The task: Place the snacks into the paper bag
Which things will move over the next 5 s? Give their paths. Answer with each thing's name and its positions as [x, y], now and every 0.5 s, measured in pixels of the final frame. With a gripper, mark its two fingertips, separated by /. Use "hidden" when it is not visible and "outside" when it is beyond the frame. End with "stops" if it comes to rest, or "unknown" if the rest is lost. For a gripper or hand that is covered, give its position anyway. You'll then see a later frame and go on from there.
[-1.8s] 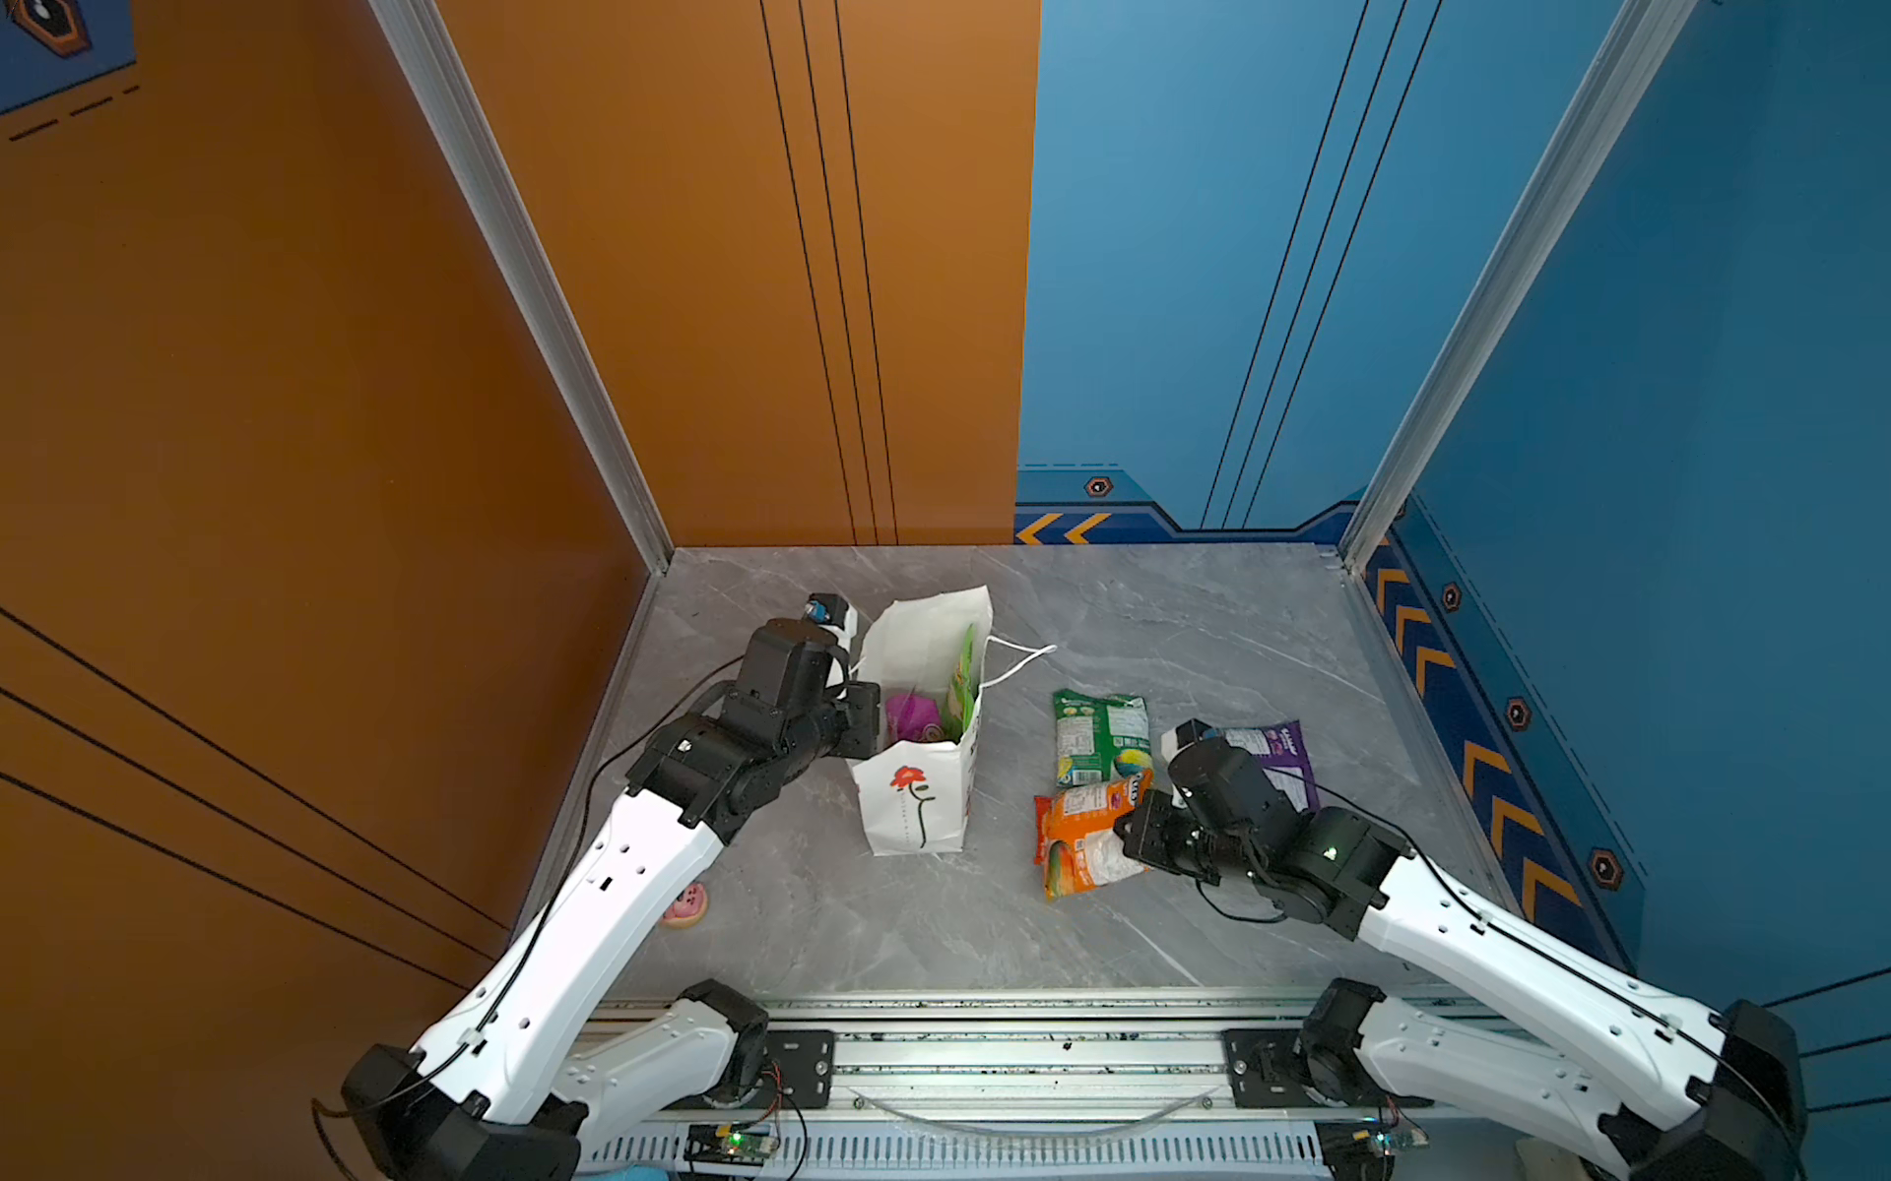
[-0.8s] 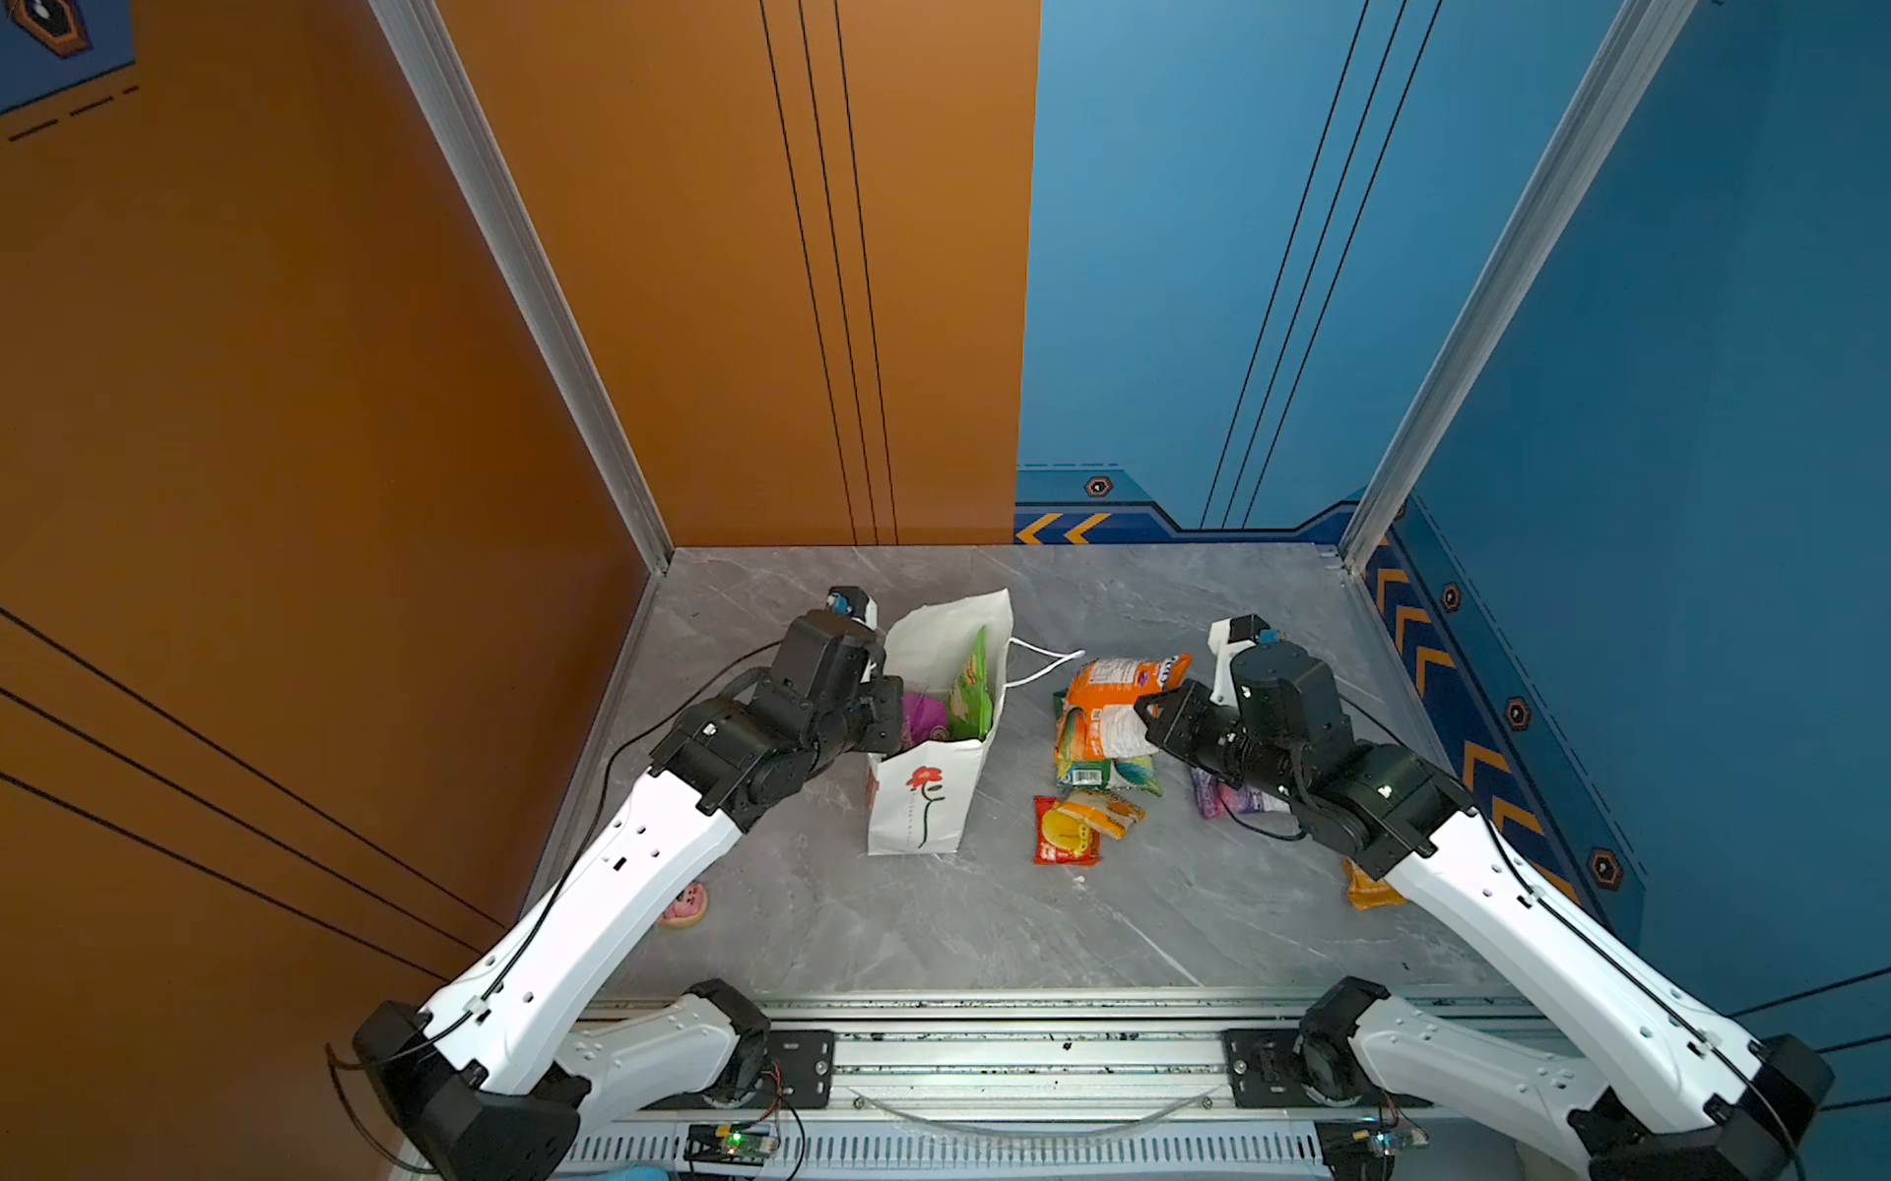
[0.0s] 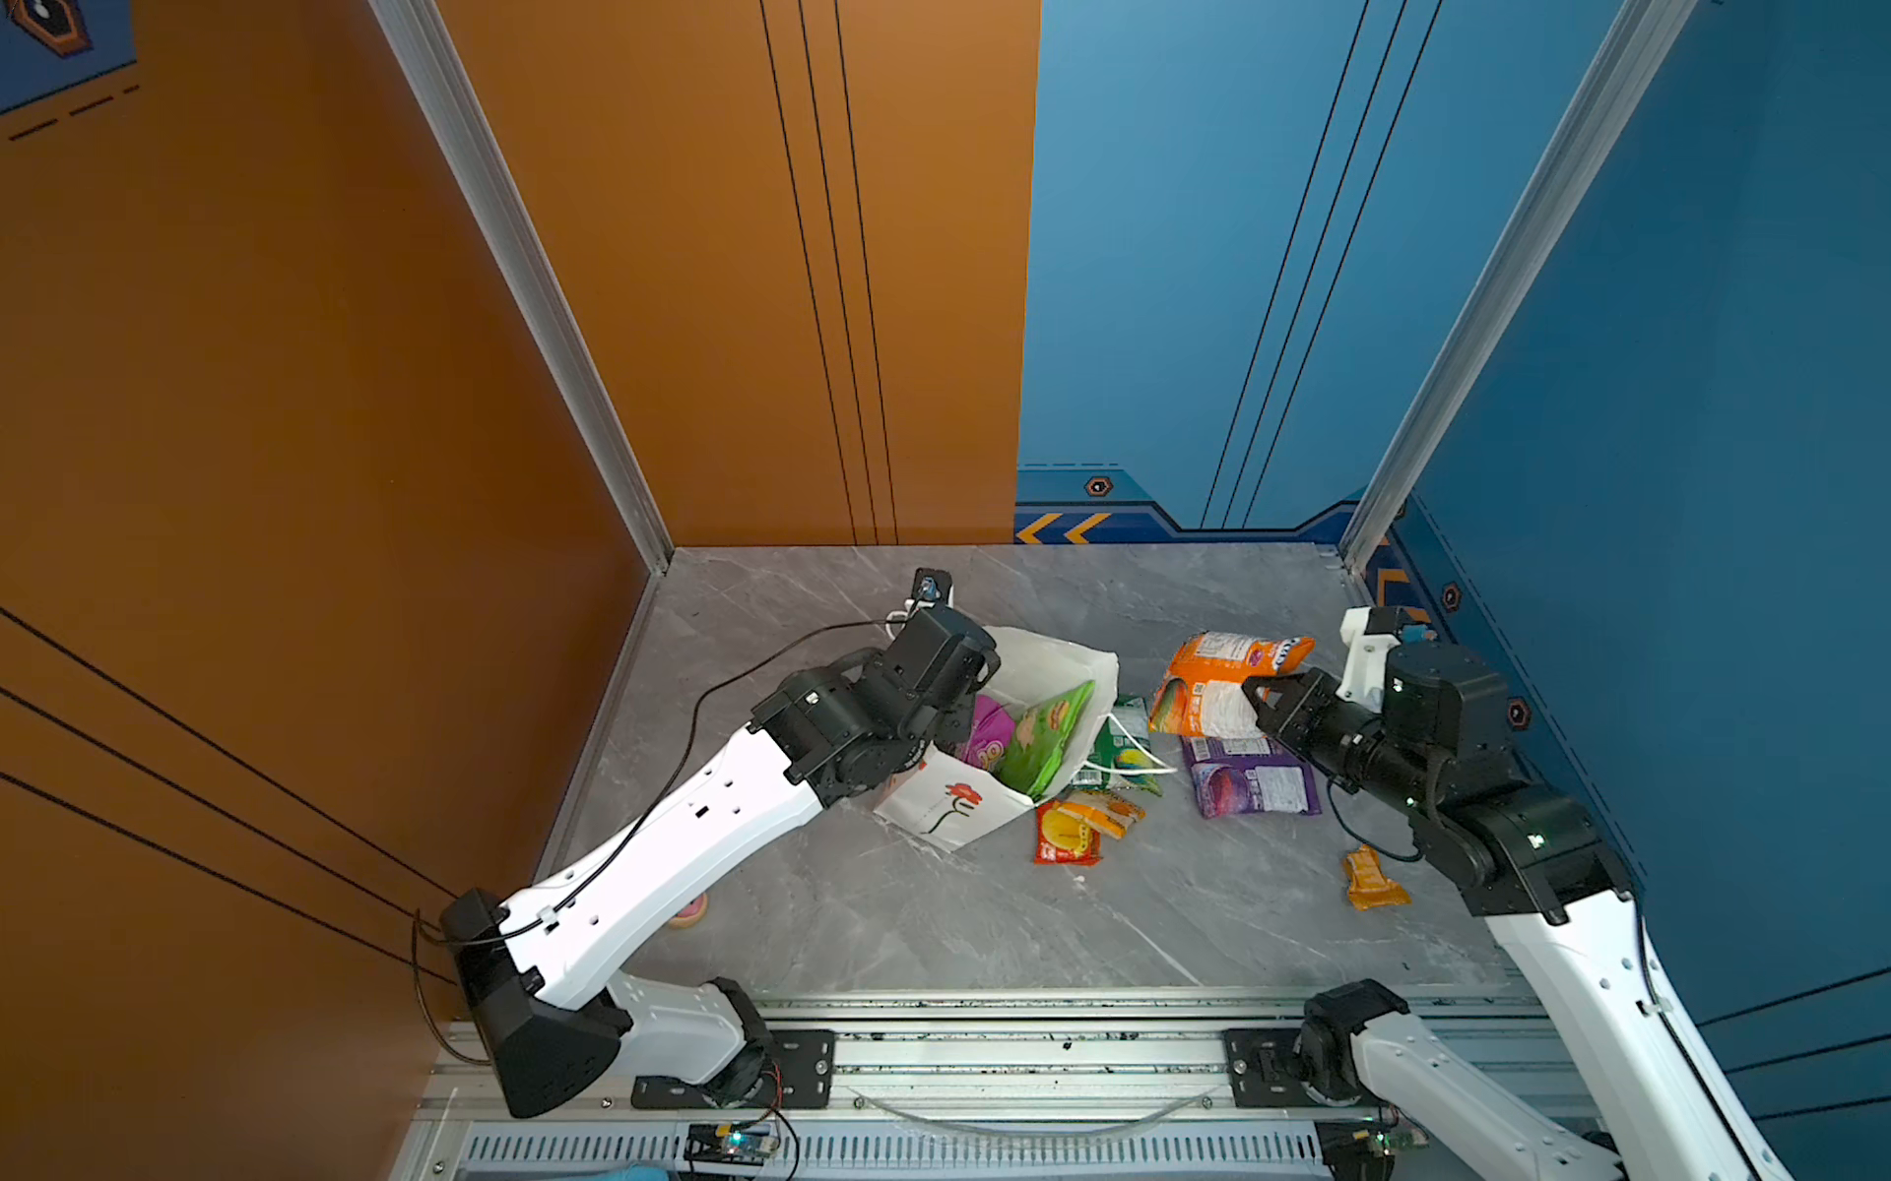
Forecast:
white paper bag with red flower: [999, 735] [996, 750] [987, 753] [978, 752] [963, 750] [955, 750] stops
large orange and white snack bag: [1229, 685] [1214, 676] [1093, 703] [1028, 719] [985, 720] [954, 727] [940, 730] [931, 732] [922, 737] [911, 742] [899, 746]
robot's left gripper: [936, 674]/[938, 674] [943, 669]/[945, 669] [945, 665]/[946, 665] [939, 664]/[941, 665] [906, 680]/[908, 680] [906, 680]/[908, 680] [901, 685]/[902, 684] [896, 684]/[898, 684] [893, 683]/[894, 683] [889, 685]/[891, 685] [878, 684]/[879, 683]
robot's right gripper: [1246, 684]/[1248, 685] [1240, 676]/[1241, 677] [1117, 704]/[1118, 704] [1048, 719]/[1050, 719] [990, 715]/[991, 715] [952, 721]/[953, 722] [930, 724]/[931, 724] [920, 730]/[921, 731] [915, 740]/[916, 740] [907, 740]/[926, 741] [952, 703]/[985, 702]

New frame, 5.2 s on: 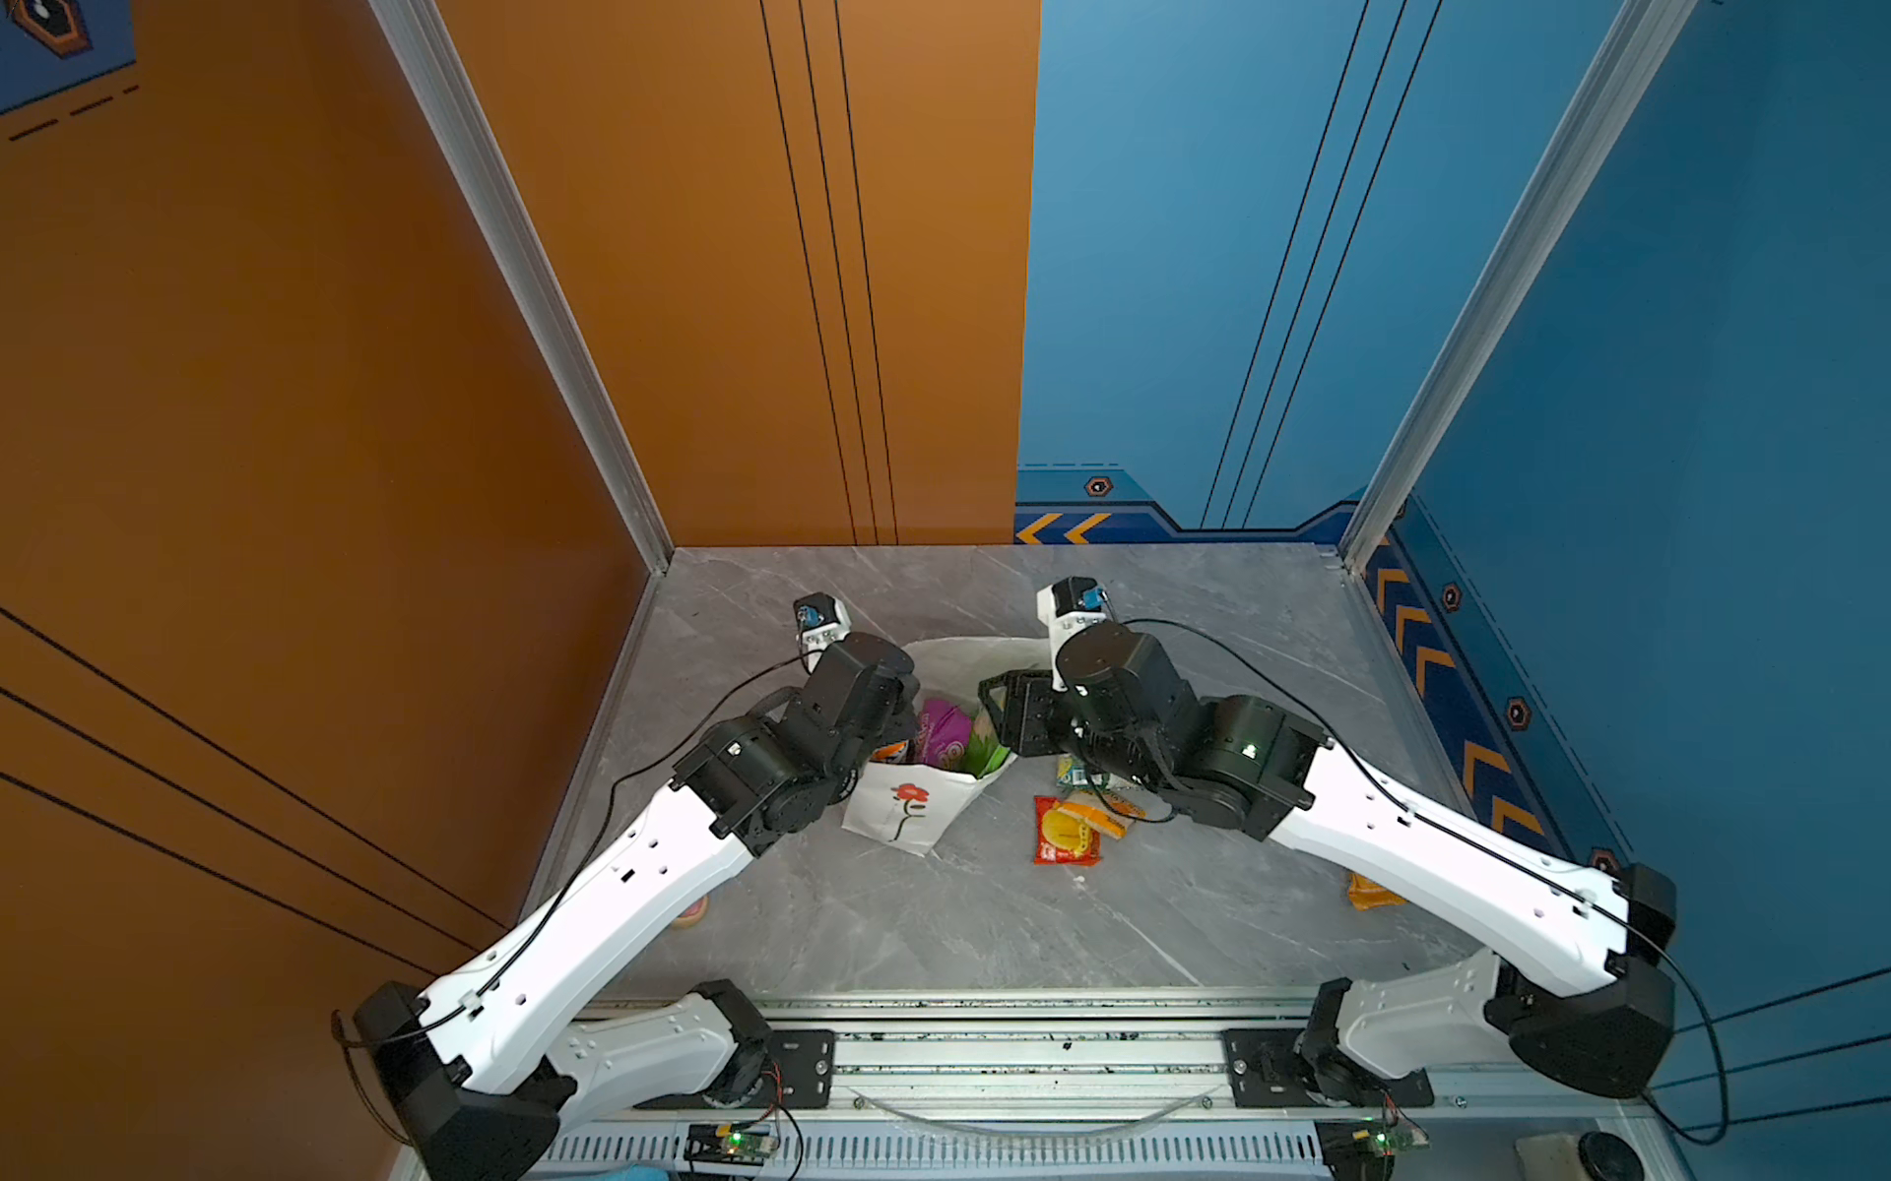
white paper bag with red flower: [942, 741] [944, 738] [942, 737] [955, 726] [969, 713] [977, 703] [973, 703] stops
large orange and white snack bag: [895, 747] [894, 747] [891, 744] [911, 735] [931, 729] hidden [945, 706] hidden hidden hidden hidden
robot's left gripper: [876, 683]/[878, 683] [874, 683]/[876, 682] [866, 681]/[868, 681] [876, 690]/[878, 689] [902, 682]/[904, 681] [931, 641]/[932, 641] [901, 665]/[903, 665] stops
robot's right gripper: [981, 689]/[1022, 687] [1025, 699]/[1089, 699] [1021, 718]/[1046, 718] [1016, 669]/[1018, 669] [1009, 661]/[1011, 661] [1021, 640]/[1038, 641] [1066, 613]/[1119, 615] [1218, 664]/[1293, 699] [1237, 704]/[1304, 746] [1221, 727]/[1286, 767] [1157, 732]/[1222, 763]

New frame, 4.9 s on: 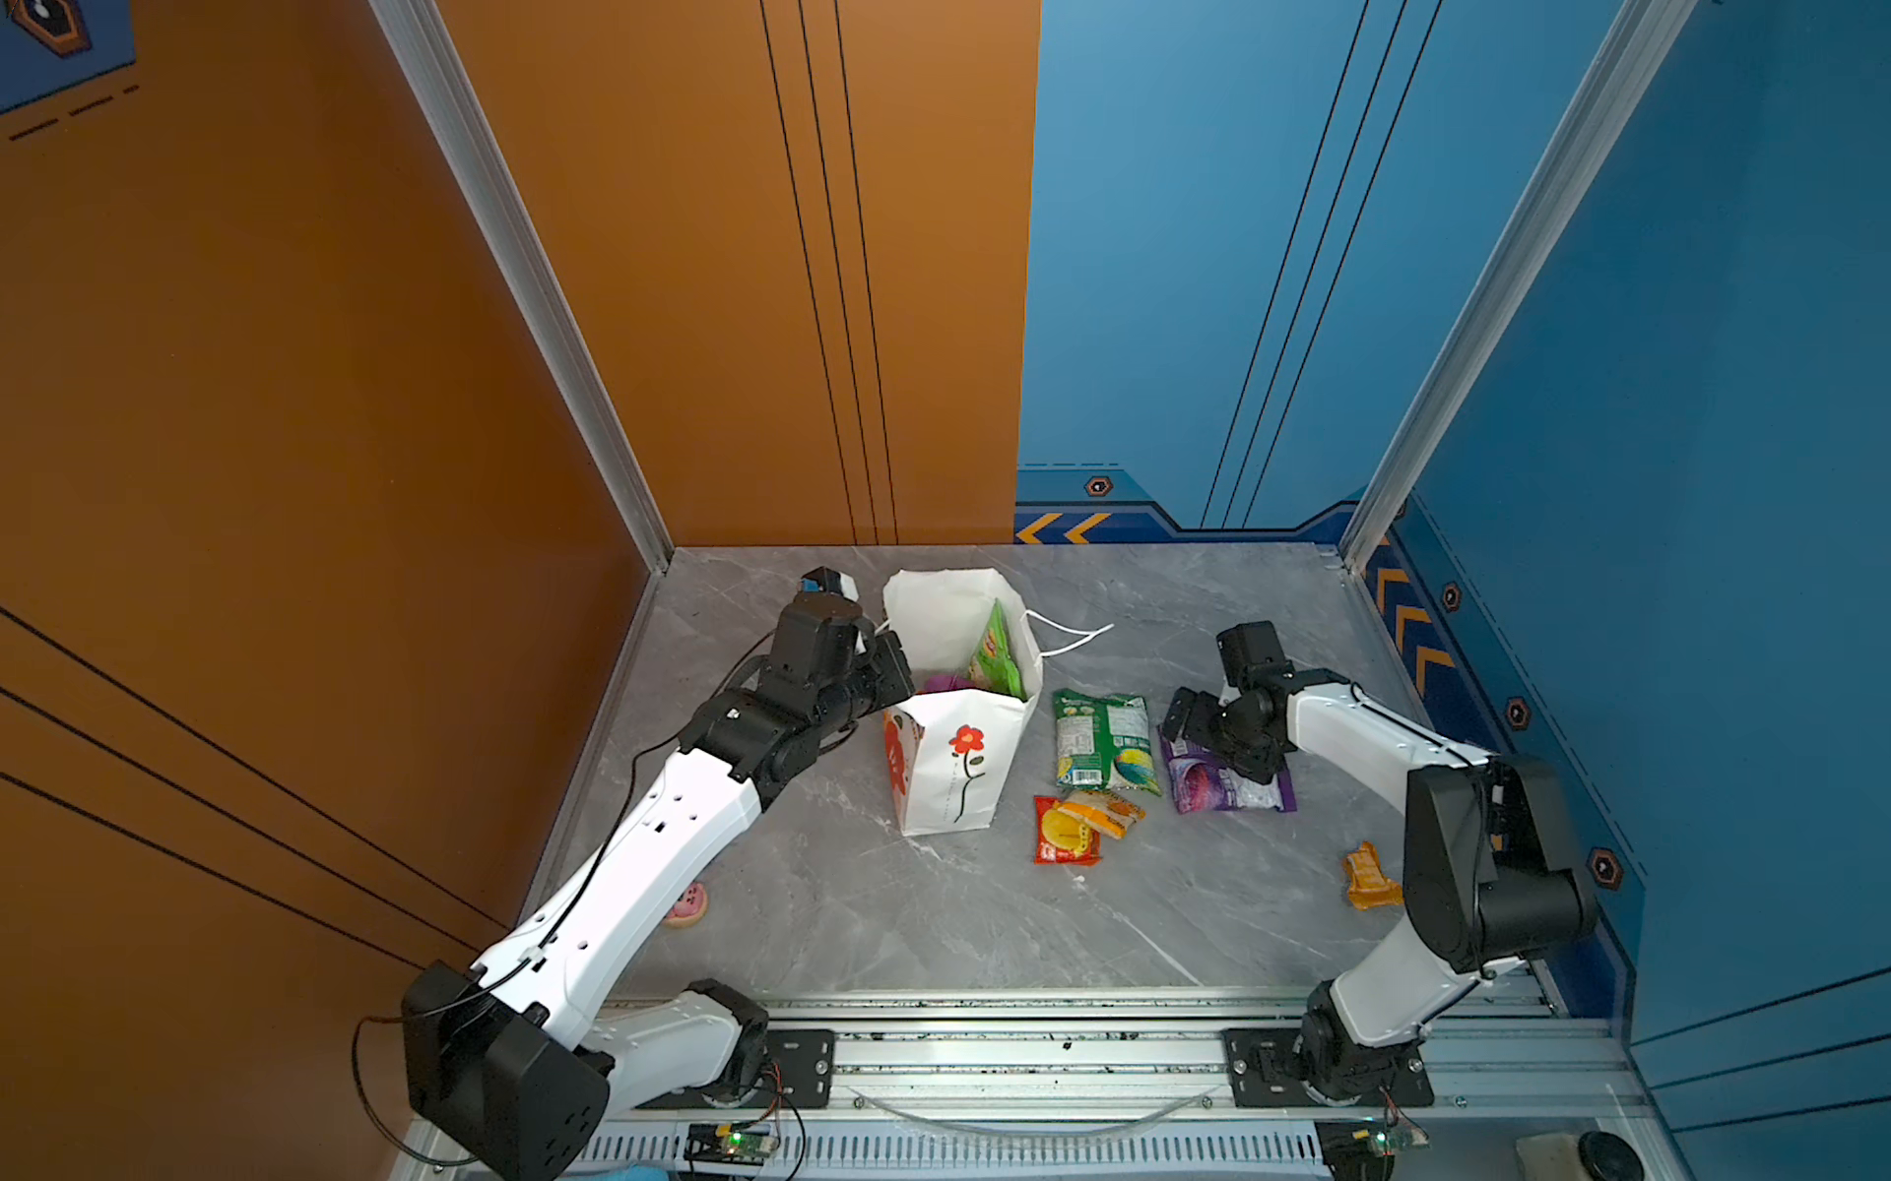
white paper bag with red flower: [960, 700] [960, 700] [960, 700] [960, 700] [960, 700] [968, 700] [986, 700] [998, 703] stops
purple and white snack bag: [1226, 768] [1211, 768] [1211, 768] [1211, 767] [1206, 765] [1215, 768] [1234, 766] [1258, 744] [1258, 668] [1211, 602] [1122, 620]
robot's left gripper: [901, 657]/[903, 657] [903, 656]/[904, 656] [902, 656]/[904, 656] [902, 656]/[903, 656] [903, 655]/[904, 655] [925, 655]/[926, 655] [950, 658]/[952, 658] [973, 662]/[974, 662] stops
robot's right gripper: [1165, 731]/[1229, 763] [1166, 719]/[1231, 749] [1231, 728]/[1286, 764] [1226, 753]/[1269, 786] [1225, 764]/[1239, 776] [1249, 773]/[1253, 777] [1265, 757]/[1268, 762] [1281, 740]/[1283, 745] [1286, 654]/[1290, 659] [1232, 579]/[1236, 582] [1138, 604]/[1143, 606]

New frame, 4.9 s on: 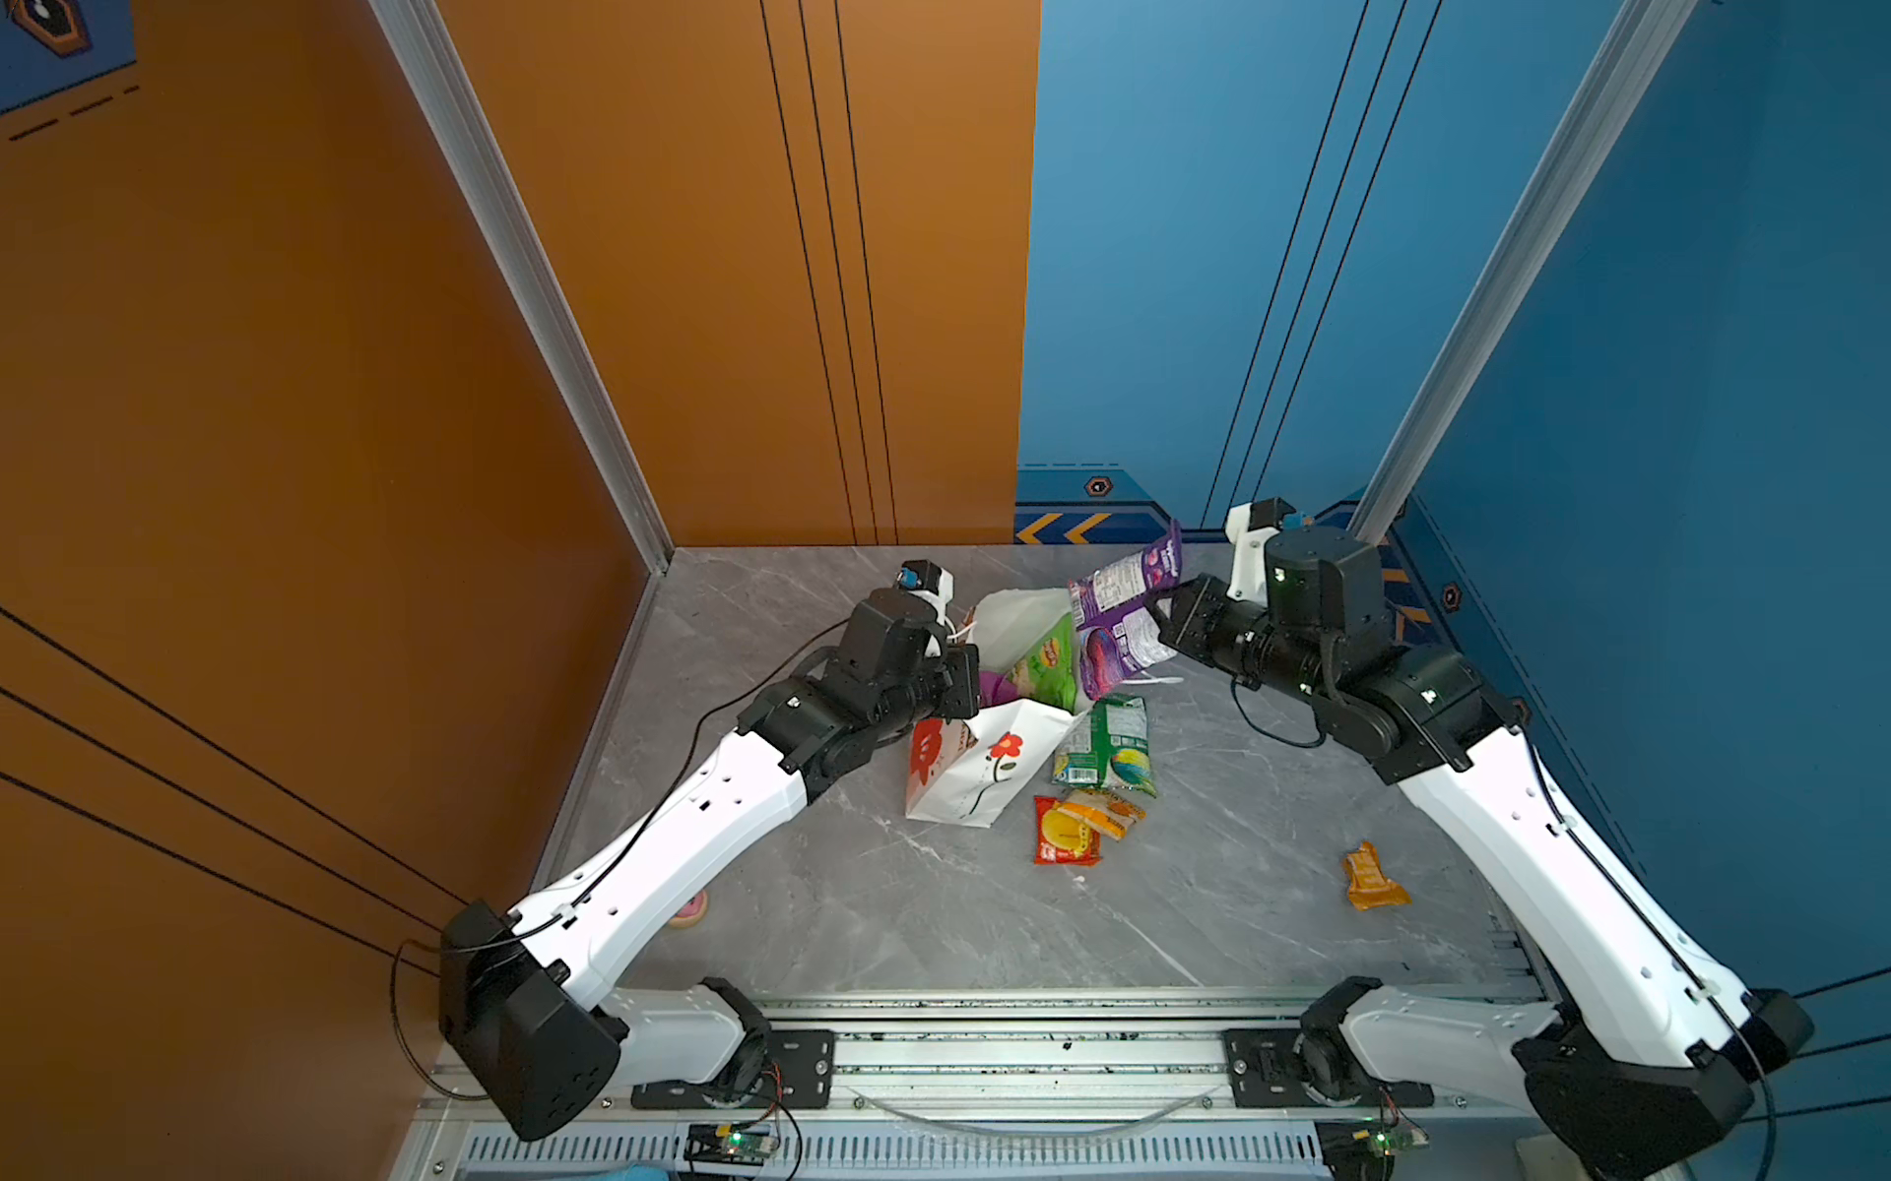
purple and white snack bag: [1129, 614] [1098, 641] [1075, 648] [1043, 654] [1023, 663] [1009, 669] [1020, 673] stops
robot's right gripper: [1149, 599]/[1153, 601] [1115, 633]/[1120, 635] [1095, 635]/[1100, 638] [1054, 646]/[1058, 649] [1024, 651]/[1028, 654] [1004, 666]/[1008, 669] [1025, 665]/[1029, 668] [1006, 682]/[1010, 685] [1000, 693]/[1004, 696] [1003, 693]/[1007, 695] [1025, 676]/[1028, 678]

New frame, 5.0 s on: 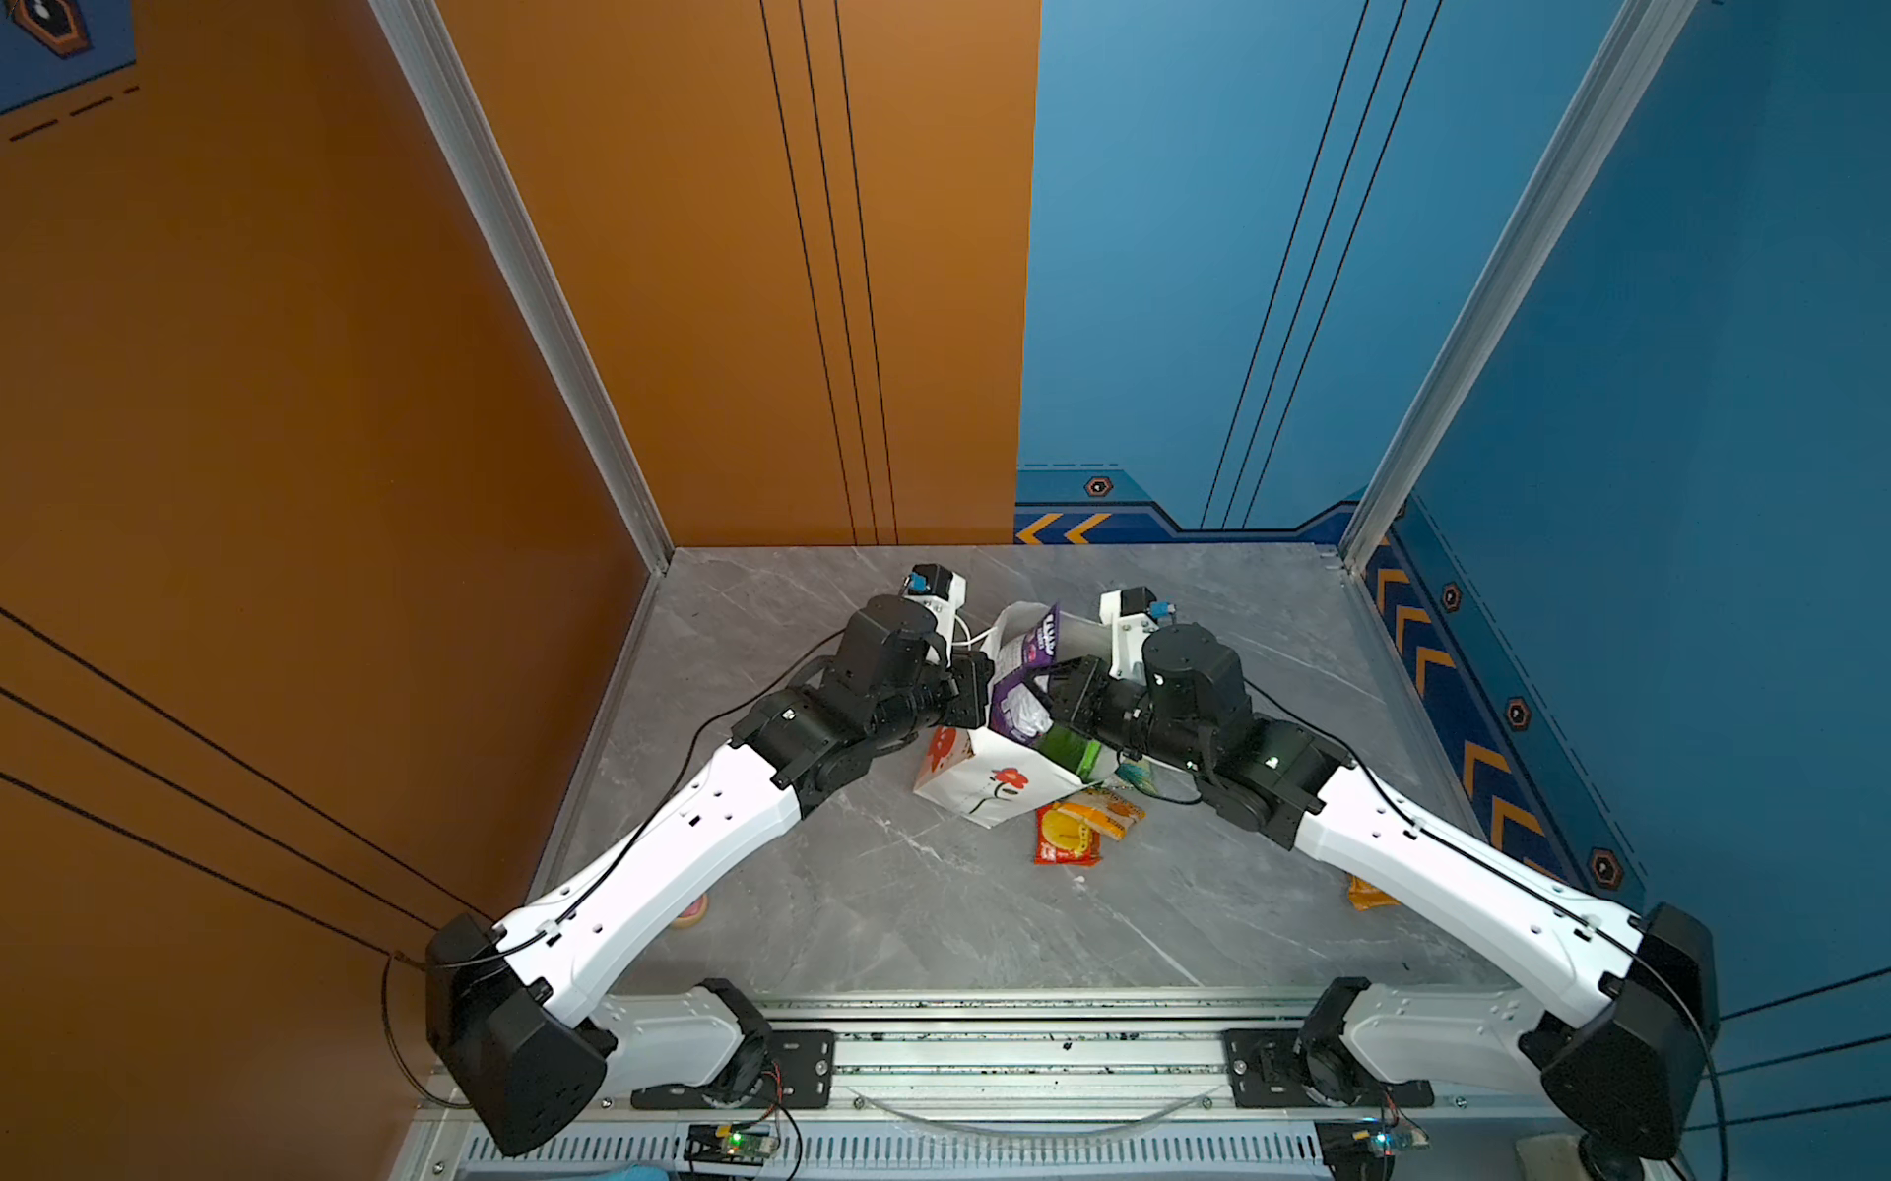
purple and white snack bag: [1025, 679] [1013, 679] [1032, 686] [1044, 692] [1041, 694] [1015, 677] [984, 668] stops
robot's left gripper: [993, 667]/[994, 668] [993, 671]/[994, 671] [992, 671]/[994, 671] [992, 669]/[994, 669] [988, 666]/[990, 666] [943, 655]/[945, 655] [919, 655]/[920, 655] stops
robot's right gripper: [1024, 676]/[1028, 678] [1008, 691]/[1011, 693] [1022, 699]/[1030, 704] [1072, 696]/[1083, 702] [1075, 670]/[1113, 688] [1199, 619]/[1243, 647] [1182, 705]/[1235, 741] [1106, 741]/[1168, 773] [1048, 749]/[1108, 779] [1075, 724]/[1130, 754] [1107, 686]/[1163, 707]

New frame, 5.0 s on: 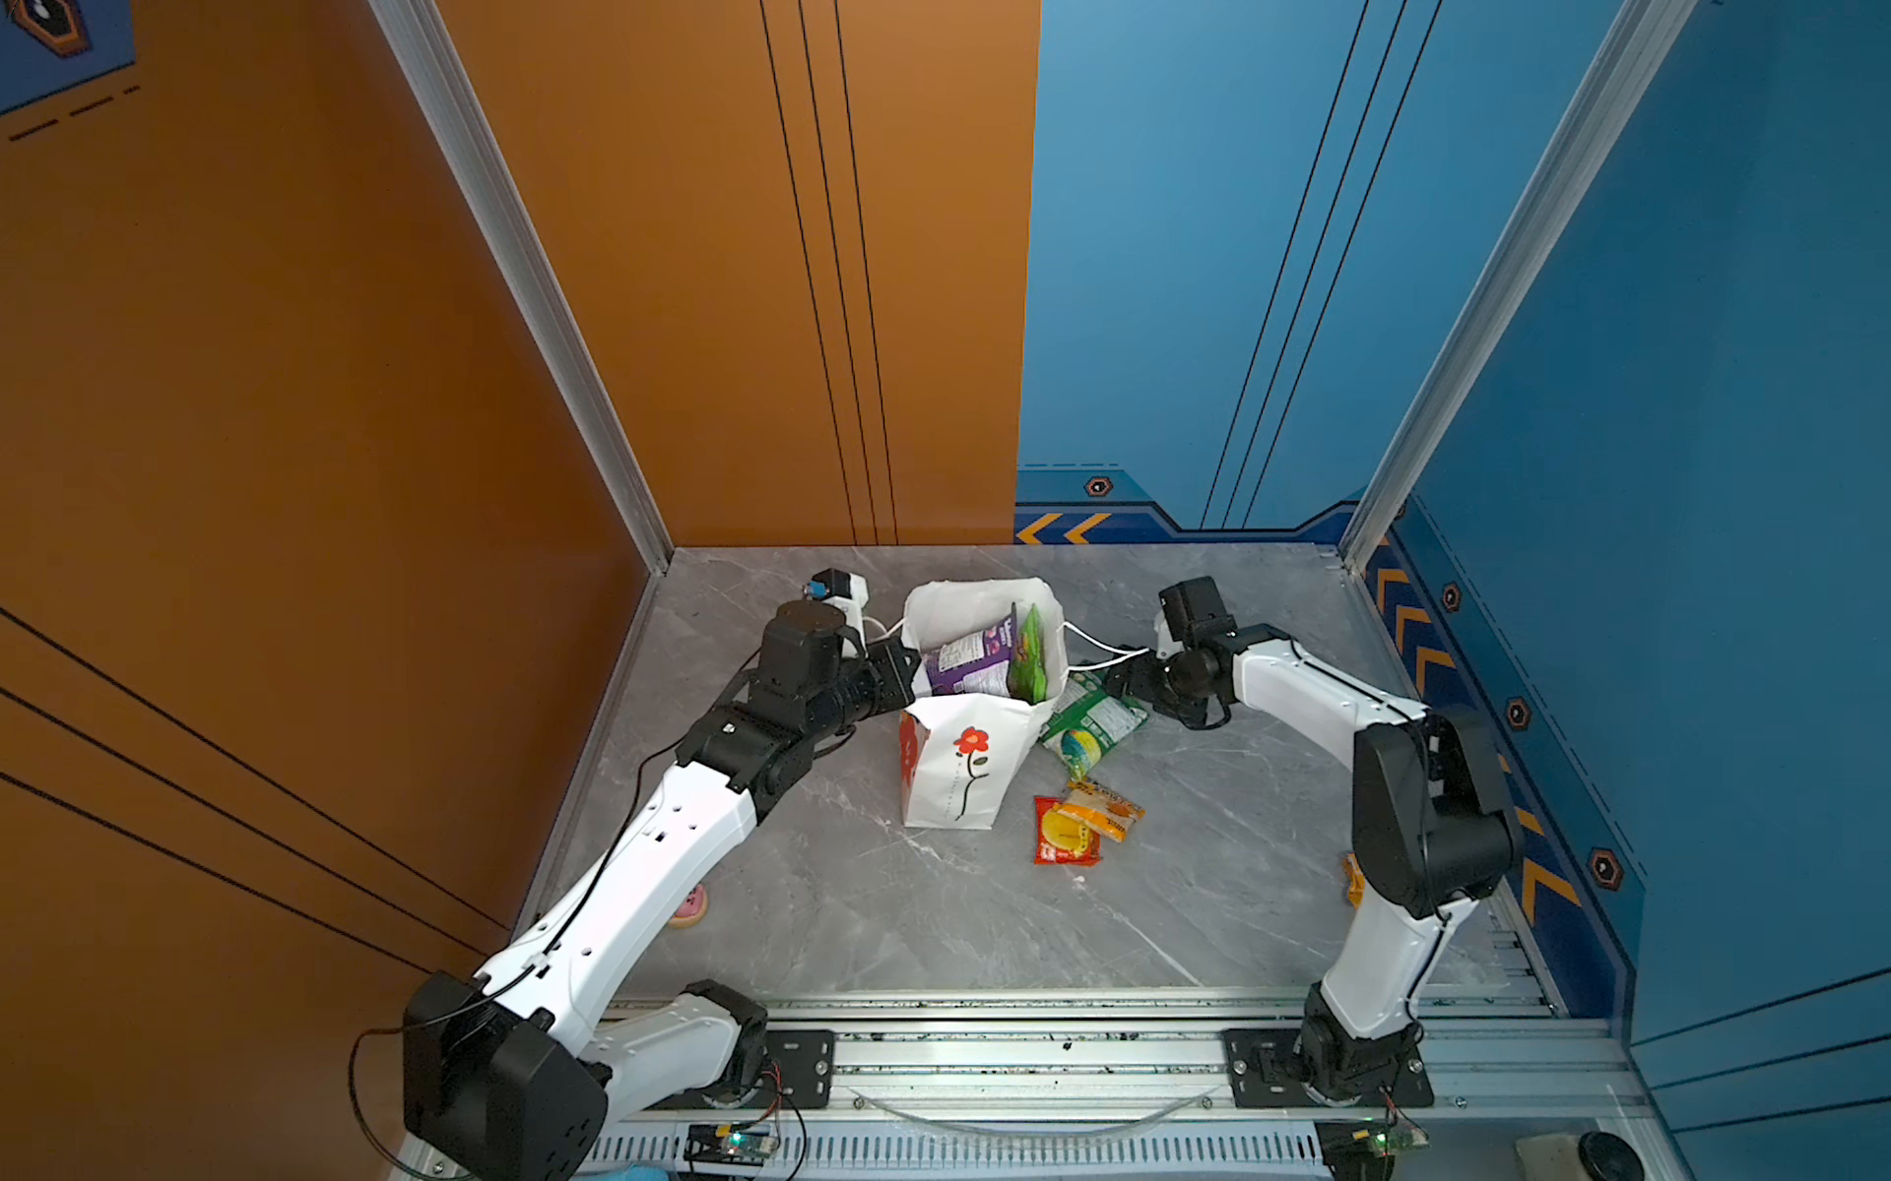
purple and white snack bag: [972, 664] [972, 664] [972, 664] [974, 663] [982, 657] [997, 656] [1013, 663] stops
green and white snack bag: [1096, 720] [1092, 729] [1088, 739] [1096, 742] [1126, 734] [1190, 695] [1237, 633] [1200, 607] [1111, 626] [1067, 641] [1046, 655]
robot's left gripper: [915, 655]/[917, 655] [915, 655]/[916, 655] [915, 654]/[917, 654] [916, 653]/[917, 653] [932, 647]/[933, 646] [962, 646]/[964, 646] [978, 653]/[980, 653] stops
robot's right gripper: [1104, 686]/[1160, 706] [1084, 695]/[1138, 706] [1096, 724]/[1126, 732] [1123, 738]/[1130, 743] [1155, 727]/[1160, 731] [1202, 691]/[1206, 695] [1280, 631]/[1284, 635] [1210, 604]/[1215, 607] [1140, 611]/[1145, 614] [1092, 628]/[1098, 630] [1067, 645]/[1073, 648]

